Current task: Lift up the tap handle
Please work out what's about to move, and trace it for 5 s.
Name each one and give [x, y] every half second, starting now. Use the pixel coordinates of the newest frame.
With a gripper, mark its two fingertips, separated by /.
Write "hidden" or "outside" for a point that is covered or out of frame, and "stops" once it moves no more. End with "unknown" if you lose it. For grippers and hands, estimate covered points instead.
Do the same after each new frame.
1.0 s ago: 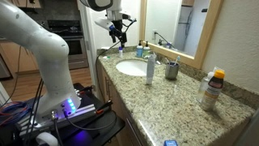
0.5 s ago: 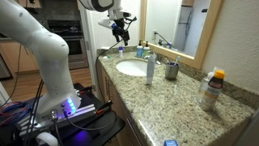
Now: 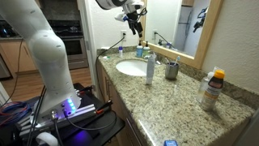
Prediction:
gripper: [141, 36]/[135, 34] [144, 51]/[138, 49] [151, 47]/[145, 43] [151, 50]/[145, 47] [153, 52]/[147, 49] [152, 53]/[147, 50] [150, 52]/[148, 51] [149, 51]/[148, 51] [151, 52]/[148, 50] stops

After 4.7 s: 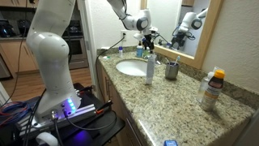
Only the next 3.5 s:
gripper: [151, 53]/[146, 50] [151, 53]/[146, 51] [149, 53]/[148, 52] [150, 53]/[149, 52] [152, 51]/[151, 51] [154, 50]/[152, 49] [153, 49]/[153, 48] [171, 43]/[171, 41]

